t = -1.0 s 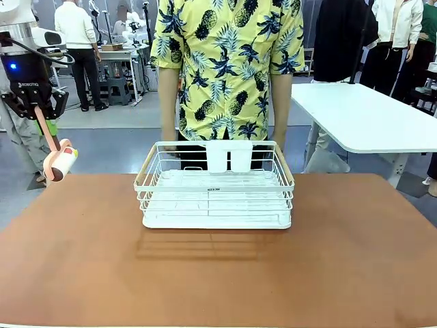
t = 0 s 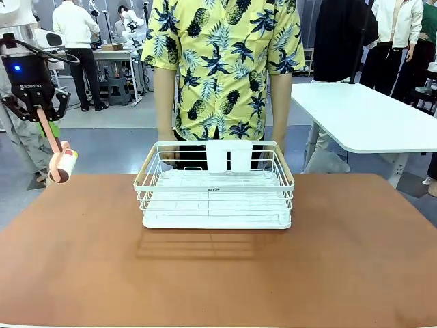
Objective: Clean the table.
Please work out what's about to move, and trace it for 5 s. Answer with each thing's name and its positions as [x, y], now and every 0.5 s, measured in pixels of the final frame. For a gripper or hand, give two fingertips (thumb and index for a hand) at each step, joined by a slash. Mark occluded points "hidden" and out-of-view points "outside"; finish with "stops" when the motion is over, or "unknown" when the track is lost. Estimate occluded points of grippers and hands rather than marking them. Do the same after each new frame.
pink lint roller: [59, 153] [71, 149] [82, 145] [93, 150] [100, 166] [103, 180] [102, 183] [103, 191] stops
hand on the left: [174, 159]/[172, 166] [165, 158]/[163, 166] [157, 157]/[154, 165] [152, 156]/[150, 164] [157, 153]/[154, 162] [175, 153]/[171, 163] stops
hand on the right: [269, 156]/[270, 165] [256, 152]/[258, 162] [242, 149]/[245, 158] [235, 147]/[237, 157] [238, 148]/[240, 158] [249, 150]/[251, 160] stops
robot's left gripper: [55, 135]/[47, 136] [73, 129]/[66, 132] [74, 120]/[71, 124] [89, 136]/[87, 141] [95, 157]/[94, 162] [98, 170]/[97, 177] [97, 170]/[92, 183] [95, 171]/[80, 194] [87, 152]/[66, 173] [82, 150]/[59, 170] [82, 151]/[60, 171]

